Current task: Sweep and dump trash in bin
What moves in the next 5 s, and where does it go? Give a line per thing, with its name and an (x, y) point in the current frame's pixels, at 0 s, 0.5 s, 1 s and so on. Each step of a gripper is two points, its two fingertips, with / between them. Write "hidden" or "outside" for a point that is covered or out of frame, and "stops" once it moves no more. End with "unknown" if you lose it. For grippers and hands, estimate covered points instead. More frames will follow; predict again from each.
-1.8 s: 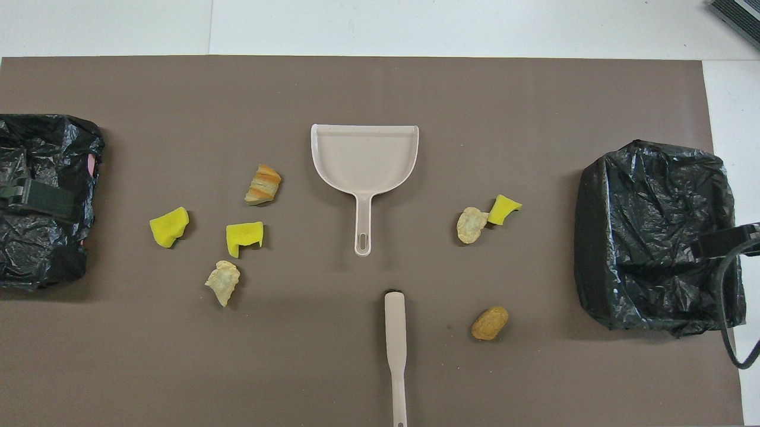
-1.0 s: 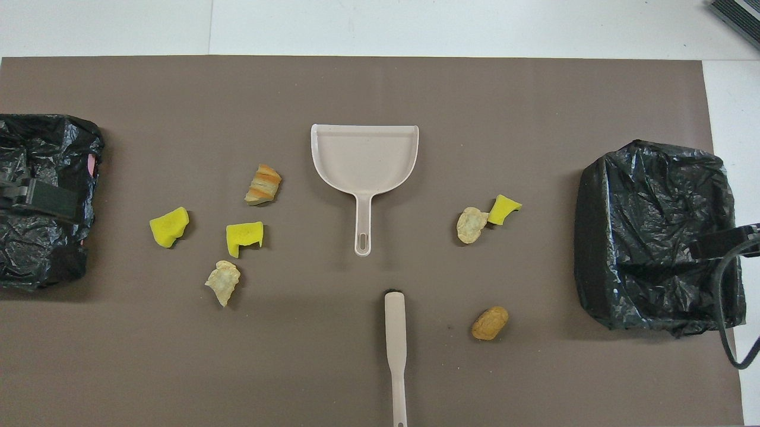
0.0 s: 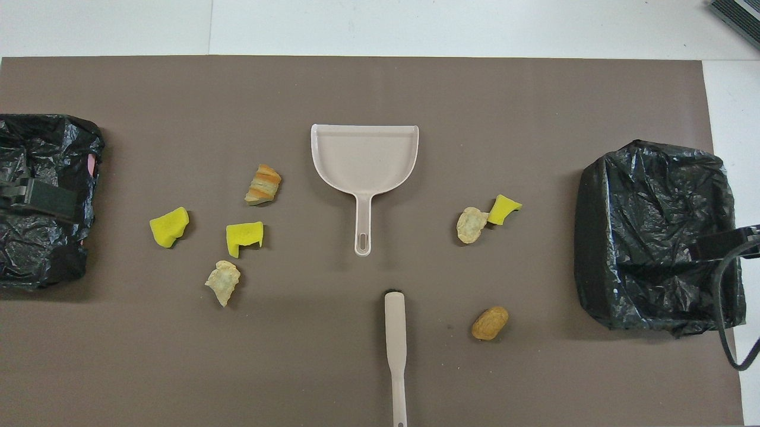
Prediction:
robot's left gripper: (74, 214)/(3, 215) (72, 214)/(2, 215) (71, 214)/(1, 215) (71, 214)/(0, 216) (71, 215)/(0, 216) (71, 215)/outside (71, 211)/outside (93, 202)/(26, 202) (127, 195)/(64, 192) (192, 209)/(137, 202) (277, 299)/(229, 281)
robot's right gripper: outside/(696, 251) outside/(695, 252) outside/(696, 253) outside/(696, 253) (757, 244)/(690, 253) (679, 227)/(616, 236) (556, 207)/(502, 205) (487, 202)/(437, 198) (470, 204)/(420, 202) (462, 207)/(414, 203) (438, 200)/(392, 194)

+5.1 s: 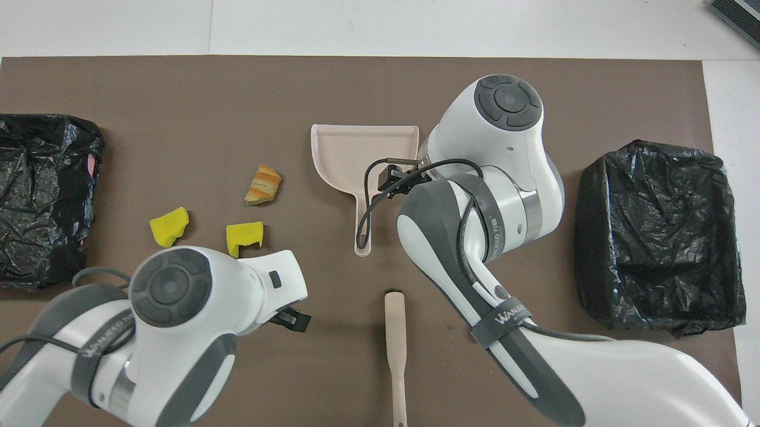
beige dustpan: (365, 172) (365, 172) (365, 172) (366, 171) (367, 167) (382, 144) (421, 118) (432, 160) (394, 201) (366, 223) (357, 234)
beige hand brush: (397, 359) (397, 359) (397, 359) (397, 359) (397, 360) (391, 357) (354, 333) (266, 269) (166, 225) (143, 221) (181, 221)
yellow-green sponge piece: (169, 227) (169, 227) (169, 227) (169, 227) (169, 227) (169, 227) (169, 227) (169, 227) (169, 227) (172, 226) (200, 234)
robot's left gripper: (296, 315)/(251, 295) (381, 370)/(336, 354) (416, 403)/(372, 387) (425, 399)/(382, 385) (417, 401)/(382, 391) (404, 397)/(390, 394) (363, 370)/(349, 369) (281, 301)/(267, 303) (174, 254)/(159, 256) (142, 252)/(128, 254) (182, 247)/(169, 247)
robot's right gripper: (437, 199)/(390, 193) (400, 198)/(355, 193) (380, 216)/(336, 215) (368, 217)/(351, 217) (377, 213)/(362, 214) (399, 190)/(384, 193) (464, 168)/(451, 175) (495, 182)/(487, 195) (453, 214)/(448, 228) (425, 234)/(420, 248) (417, 246)/(411, 259)

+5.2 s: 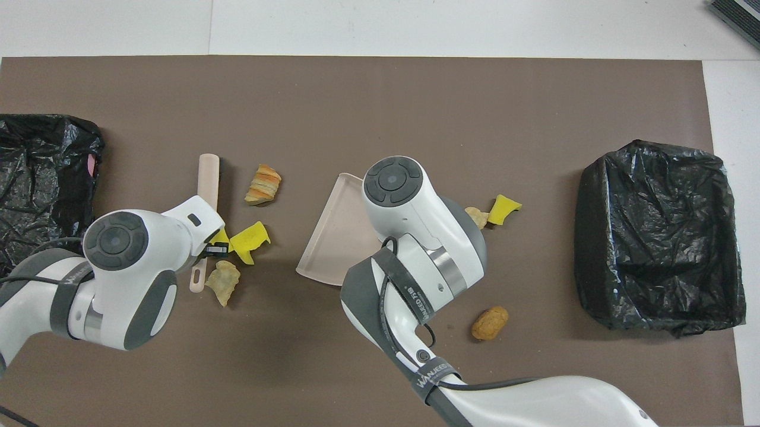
beige dustpan: (356, 237) (365, 241) (369, 242) (361, 246) (354, 253) (353, 257) (353, 257) (353, 257) (353, 257) (361, 243) (413, 207)
beige hand brush: (204, 219) (282, 238) (293, 239) (247, 272) (213, 302) (222, 295) (280, 287) (315, 282) (292, 265) (263, 258) (271, 278)
orange-striped bread piece: (264, 185) (315, 195) (368, 216) (368, 223) (361, 230) (360, 234) (361, 233) (365, 234) (367, 235) (378, 222) (434, 189)
yellow-green sponge piece: (217, 240) (240, 243) (243, 243) (243, 243) (243, 243) (255, 236) (306, 235) (347, 242) (347, 247) (353, 235) (406, 200)
notched yellow-green sponge piece: (249, 241) hidden hidden (273, 255) (273, 255) (284, 252) (330, 248) (366, 249) (365, 246) (372, 228) (430, 195)
pale dumpling-shaped scrap: (222, 282) hidden hidden hidden (226, 282) (243, 274) (306, 273) (354, 281) (358, 280) (367, 265) (416, 234)
robot's left gripper: (211, 248)/(198, 248) (285, 266)/(273, 263) (305, 267)/(292, 265) (266, 292)/(253, 298) (231, 331)/(219, 341) (233, 319)/(219, 324) (286, 307)/(274, 308) (333, 321)/(320, 319) (292, 289)/(279, 289) (266, 282)/(253, 283) (264, 300)/(250, 302)
robot's right gripper: (415, 252)/(409, 265) (421, 258)/(415, 271) (426, 259)/(420, 273) (421, 258)/(416, 272) (414, 264)/(410, 278) (415, 267)/(411, 281) (416, 267)/(412, 281) (416, 267)/(412, 281) (416, 267)/(412, 281) (419, 264)/(415, 278) (465, 229)/(458, 244)

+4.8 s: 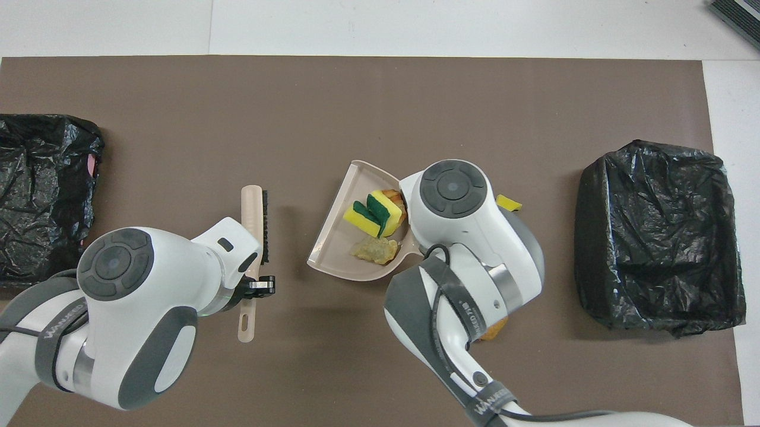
beige dustpan: (370, 227) (459, 186) (573, 169) (699, 186) (723, 208) (715, 229) (713, 242) (714, 249) (716, 241) (710, 260) (710, 257)
beige hand brush: (251, 260) (292, 298) (321, 329) (328, 343) stops
orange-striped bread piece: (391, 208) (481, 168) (592, 150) (720, 166) (750, 194) (747, 216) (742, 227) (730, 227) (738, 223) (728, 243) (730, 240)
yellow-green sponge piece: (363, 218) (453, 180) (565, 164) (691, 180) (723, 202) (716, 223) (708, 231) (690, 228) (700, 211) (689, 230) (693, 222)
notched yellow-green sponge piece: (385, 212) (480, 175) (596, 158) (724, 174) (752, 198) (745, 221) (738, 232) (720, 229) (730, 217) (720, 236) (723, 230)
pale dumpling-shaped scrap: (375, 250) (461, 215) (569, 201) (696, 218) (726, 240) (719, 261) (704, 267) (678, 255) (680, 235) (670, 249) (672, 239)
robot's left gripper: (260, 289)/(246, 291) (291, 319)/(278, 321) (338, 365)/(324, 367) (343, 371)/(323, 374) (325, 331)/(279, 339) (262, 262)/(215, 263) (184, 220)/(134, 218) (116, 197)/(59, 197) (95, 181)/(32, 179) (93, 189)/(29, 187) (90, 200)/(25, 198)
robot's right gripper: (436, 247)/(430, 261) (508, 215)/(500, 230) (653, 199)/(645, 214) outside outside outside outside outside outside outside outside

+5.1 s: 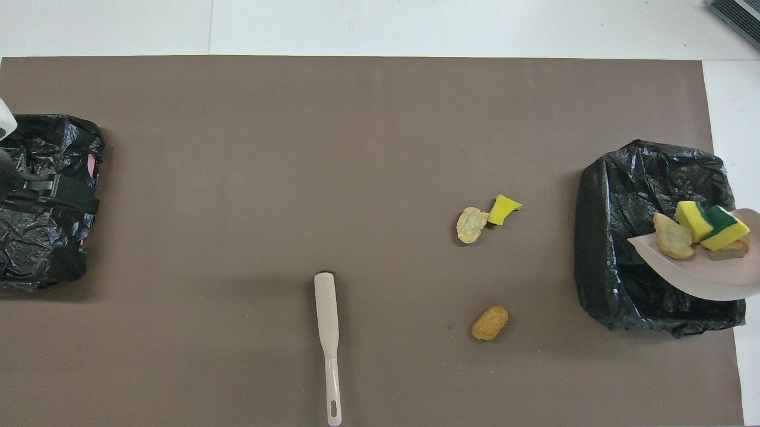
beige dustpan: (710, 256) (722, 233) (722, 230) (717, 217) (634, 178) (498, 158) (379, 157) (346, 181) (330, 189) stops
orange-striped bread piece: (730, 240) (695, 181) (705, 169) (707, 168) hidden hidden (708, 168) stops
yellow-green sponge piece: (693, 221) (669, 191) (666, 191) (666, 191) hidden hidden (666, 191) stops
notched yellow-green sponge piece: (723, 229) (657, 210) (657, 210) (658, 210) hidden hidden (658, 210) stops
pale dumpling-shaped scrap: (672, 236) (636, 207) (633, 208) (633, 208) hidden hidden (633, 208) stops
robot's right gripper: outside outside outside outside (704, 243)/(683, 252) (511, 219)/(492, 221) (383, 215)/(367, 213) (349, 235)/(334, 235) (338, 242)/(323, 243) (355, 228)/(314, 232) (429, 208)/(378, 212)

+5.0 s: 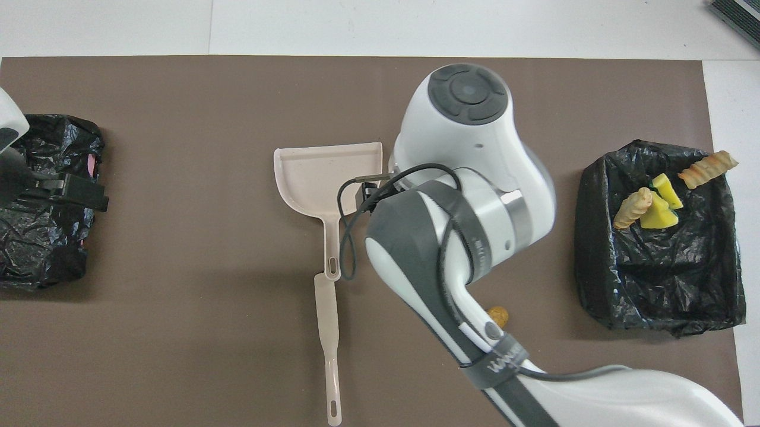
beige dustpan: (329, 192) (329, 192) (329, 192) (329, 192) (329, 192) (329, 192) (329, 192) (339, 180) (349, 179) stops
beige hand brush: (329, 344) (329, 344) (329, 344) (329, 344) (329, 344) (329, 344) (331, 340) (370, 327) (448, 300) (516, 265) (563, 233)
robot's left gripper: (101, 203)/(38, 200) (190, 187)/(136, 184) (246, 183)/(198, 183) (245, 182)/(197, 182) (245, 182)/(197, 182) (245, 182)/(197, 182) (245, 182)/(197, 182) (249, 181)/(201, 180) (273, 185)/(225, 185) (327, 192)/(280, 206) (393, 218)/(353, 241)
robot's right gripper: (425, 208)/(374, 212) (434, 296)/(376, 307) (390, 396)/(336, 401) (364, 398)/(315, 400) (356, 397)/(315, 398) (347, 398)/(318, 399) (337, 393)/(324, 394) (368, 385)/(353, 385) (452, 368)/(436, 368) (517, 337)/(501, 338) (605, 284)/(590, 287)

